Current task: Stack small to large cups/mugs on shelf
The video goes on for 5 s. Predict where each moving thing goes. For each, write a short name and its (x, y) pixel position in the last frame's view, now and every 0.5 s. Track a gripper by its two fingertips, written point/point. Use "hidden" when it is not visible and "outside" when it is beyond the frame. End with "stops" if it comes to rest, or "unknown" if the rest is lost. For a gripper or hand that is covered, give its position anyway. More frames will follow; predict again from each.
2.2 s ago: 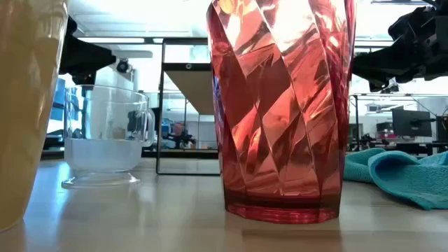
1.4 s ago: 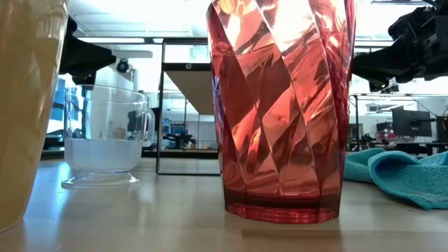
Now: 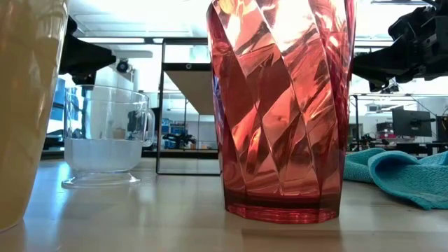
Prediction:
robot's left gripper: (116, 59)/(112, 55) (116, 54)/(113, 52) (112, 26)/(107, 20) (111, 29)/(106, 22) (116, 40)/(112, 35) (113, 56)/(108, 50) (117, 58)/(114, 54) (104, 11)/(97, 4) (132, 18)/(125, 10) (107, 42)/(101, 33) (103, 73)/(100, 65)
robot's right gripper: (350, 64)/(345, 69) (350, 64)/(345, 69) (350, 61)/(345, 68) (350, 63)/(345, 70) (350, 62)/(345, 71) (350, 62)/(345, 71) (347, 41)/(343, 45) (348, 34)/(344, 41) (361, 2)/(354, 11) (336, 15)/(333, 22) (325, 23)/(323, 29)

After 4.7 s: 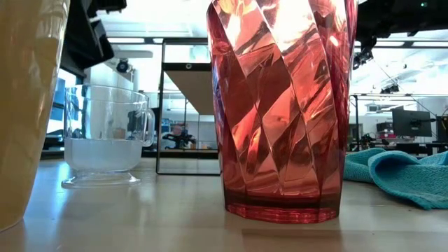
clear footed mug with cloudy liquid: (105, 136) (105, 136) (105, 136) (105, 136) (105, 136) (106, 135) (96, 127) (85, 117) (92, 55) (140, 9) (196, 7)
robot's left gripper: (97, 59)/(92, 50) (105, 65)/(101, 56) (94, 81)/(90, 74) (99, 96)/(98, 91) (104, 104)/(103, 100) (107, 108)/(105, 104) (108, 115)/(106, 113) (96, 109)/(96, 109) (104, 49)/(104, 49) outside (194, 9)/(194, 9)
robot's right gripper: (330, 20)/(328, 26) (325, 31)/(323, 36) (326, 37)/(324, 42) (326, 36)/(324, 42) (326, 37)/(324, 43) (326, 39)/(325, 44) (327, 41)/(325, 47) (327, 42)/(325, 47) (328, 45)/(326, 50) (330, 54)/(328, 58) (340, 77)/(338, 82)

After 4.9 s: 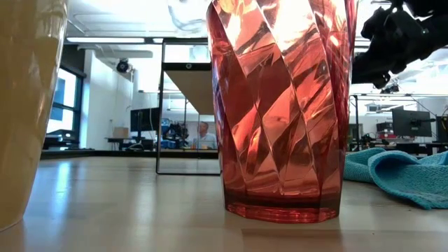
clear footed mug with cloudy liquid: (192, 6) (211, 13) hidden hidden hidden hidden (227, 36) (227, 37) (227, 39) stops
robot's left gripper: (187, 4)/(187, 4) (209, 21)/(209, 21) (224, 18)/(224, 18) (228, 34)/(228, 34) (229, 35)/(229, 35) (230, 45)/(230, 45) (231, 46)/(231, 46) (232, 48)/(232, 48) (230, 49)/(230, 49) stops

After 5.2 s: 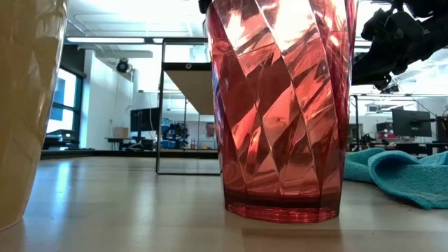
robot's left gripper: (230, 48)/(231, 44) (235, 24)/(236, 18) outside outside outside (123, 3)/outside (125, 3)/outside (121, 15)/(117, 7) stops
robot's right gripper: (341, 79)/(339, 84) (341, 79)/(340, 84) (339, 74)/(337, 80) outside/(341, 6) outside outside outside/(293, 2) (286, 30)/(287, 46) (290, 35)/(290, 52) (289, 64)/(289, 77) (285, 65)/(285, 78)

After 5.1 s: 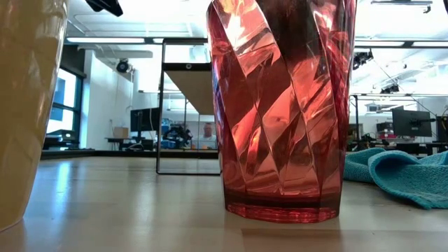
red faceted tumbler: (281, 102) (294, 99) (289, 54) hidden hidden hidden hidden hidden (235, 7) (238, 23) (242, 38)
robot's right gripper: (285, 70)/(285, 82) (283, 85)/(283, 89) (283, 69)/(283, 70) outside outside outside outside outside (252, 1)/(252, 1) (246, 28)/(246, 28) (253, 39)/(253, 39)

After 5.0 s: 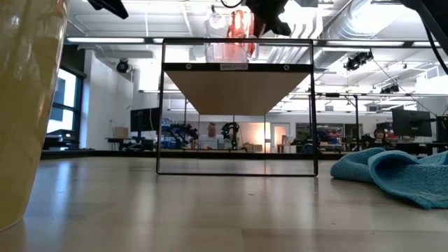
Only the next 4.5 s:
red faceted tumbler: (242, 38) (238, 41) (235, 44) (232, 47) (233, 51) (234, 55) stops
robot's right gripper: (253, 39)/(253, 39) (252, 47)/(252, 47) (247, 43)/(247, 43) (243, 52)/(243, 52) (248, 53)/(248, 53) (246, 60)/(246, 60) (245, 60)/(245, 60) (243, 55)/(246, 58) (239, 50)/(242, 54) (243, 22)/(246, 28)

